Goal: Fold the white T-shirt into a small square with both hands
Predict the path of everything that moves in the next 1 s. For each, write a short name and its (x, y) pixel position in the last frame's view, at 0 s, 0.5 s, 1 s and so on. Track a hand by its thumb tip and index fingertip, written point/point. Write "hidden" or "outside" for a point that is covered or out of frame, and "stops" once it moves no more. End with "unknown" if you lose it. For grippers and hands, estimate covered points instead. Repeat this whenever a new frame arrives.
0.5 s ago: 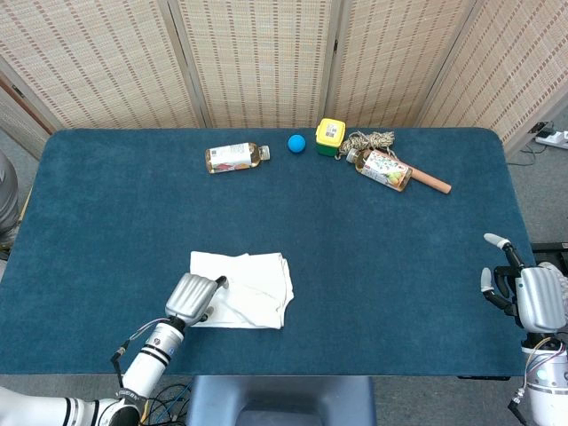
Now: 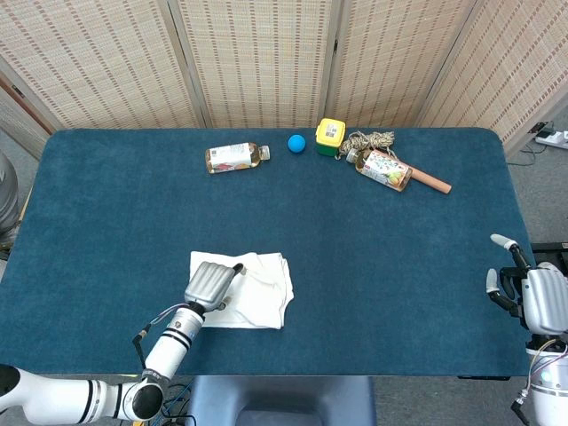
left robot hand: (228, 300)/(243, 270) (247, 285)/(264, 241) (195, 287)/(208, 244)

